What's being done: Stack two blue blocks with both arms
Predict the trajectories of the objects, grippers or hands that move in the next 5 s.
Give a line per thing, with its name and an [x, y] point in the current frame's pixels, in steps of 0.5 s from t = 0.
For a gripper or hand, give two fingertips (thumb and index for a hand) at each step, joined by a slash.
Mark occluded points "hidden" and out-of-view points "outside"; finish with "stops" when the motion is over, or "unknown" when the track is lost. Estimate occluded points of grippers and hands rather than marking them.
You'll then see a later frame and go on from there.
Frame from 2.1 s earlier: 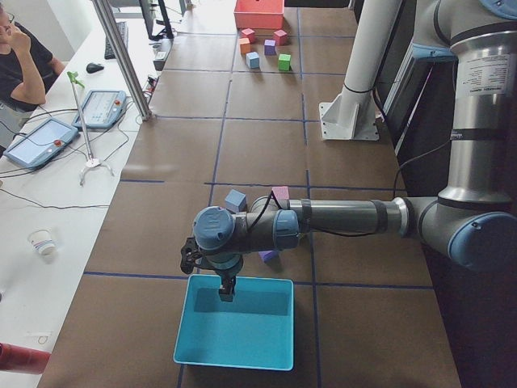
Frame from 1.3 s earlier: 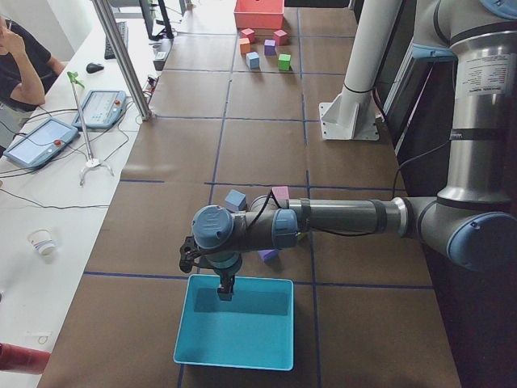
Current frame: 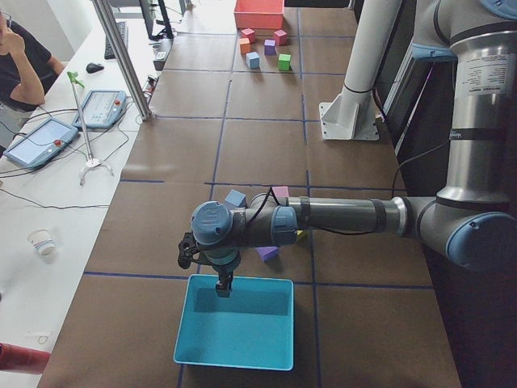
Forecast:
light blue block: [253, 60] [253, 60] [253, 60] [253, 60] [253, 60] [253, 60] [249, 58] [244, 57] [241, 63] [243, 83] [244, 104]
human hand: [2, 34]/[2, 19] [3, 35]/[2, 23] [3, 35]/[2, 27] [3, 36]/[2, 27] [3, 35]/[2, 25] [2, 35]/[2, 21] [7, 35]/[8, 24] [13, 35]/[15, 27] [15, 36]/[18, 29] [10, 36]/[12, 29] [6, 36]/[5, 28]
robot's left gripper: [229, 290]/[235, 259] [228, 286]/[234, 255] [228, 283]/[234, 252] [227, 281]/[233, 251] stops
robot's right gripper: outside [250, 3]/outside [248, 29]/[247, 23] [253, 52]/[249, 44] [255, 60]/[250, 52] [257, 66]/[252, 58] [255, 66]/[252, 60] [250, 60]/[248, 55] [242, 68]/[241, 62] [242, 96]/[243, 89] [245, 113]/[246, 105]

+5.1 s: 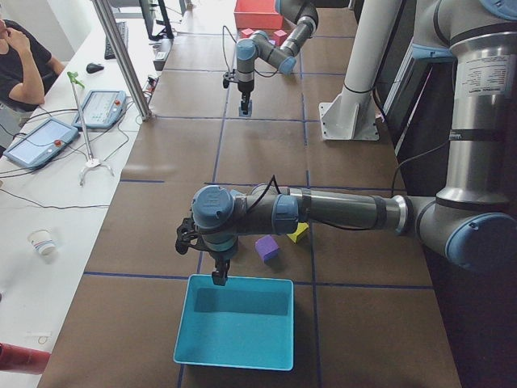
robot's left gripper: [225, 279]/[232, 248] [225, 279]/[231, 248] [225, 278]/[231, 248] [223, 275]/[230, 245] [221, 267]/[229, 238] [213, 215]/[226, 191] [221, 188]/[233, 170] [224, 203]/[235, 185] [231, 206]/[241, 189] [235, 212]/[245, 195] [236, 207]/[243, 196]
robot's right gripper: [245, 115]/[247, 107] [247, 117]/[248, 110] [247, 119]/[249, 109] [245, 117]/[248, 106] [245, 94]/[248, 83] [241, 64]/[244, 53] [238, 41]/[238, 31] [236, 31]/[236, 21] stops

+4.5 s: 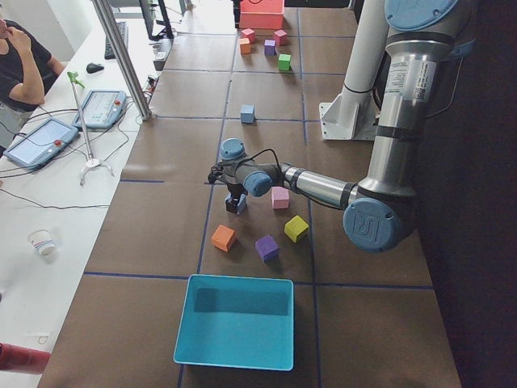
light blue block: [236, 201] [234, 199] [234, 165] [234, 126] [237, 99] [245, 97] [246, 100] stops
robot's left gripper: [236, 212]/[246, 195] [236, 207]/[243, 196] [231, 181]/[237, 172] [232, 128]/[235, 119] [241, 100]/[243, 92] [248, 102]/[250, 95] [248, 105]/[250, 98] stops
robot's right gripper: [237, 30]/[236, 20] [237, 29]/[236, 19] [240, 28]/[239, 19] [246, 16]/[244, 9] [250, 7]/[249, 1] stops

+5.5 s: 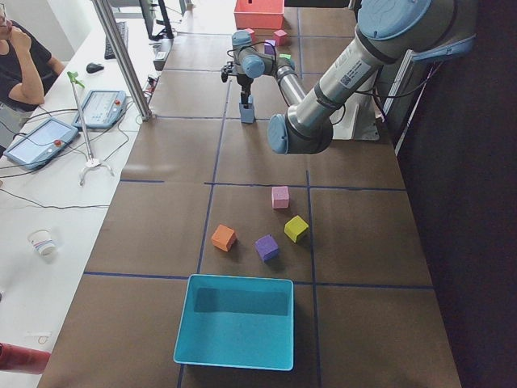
robot's left gripper: [246, 108]/[248, 96] [247, 94]/[250, 81] [240, 119]/[244, 106] [220, 165]/[227, 148] [211, 224]/[219, 200] [217, 278]/[224, 249] [225, 292]/[231, 262] [231, 296]/[235, 266] stops
robot's right gripper: [251, 5]/outside [251, 5]/outside [254, 7]/[253, 1] [258, 6]/[258, 0] stops

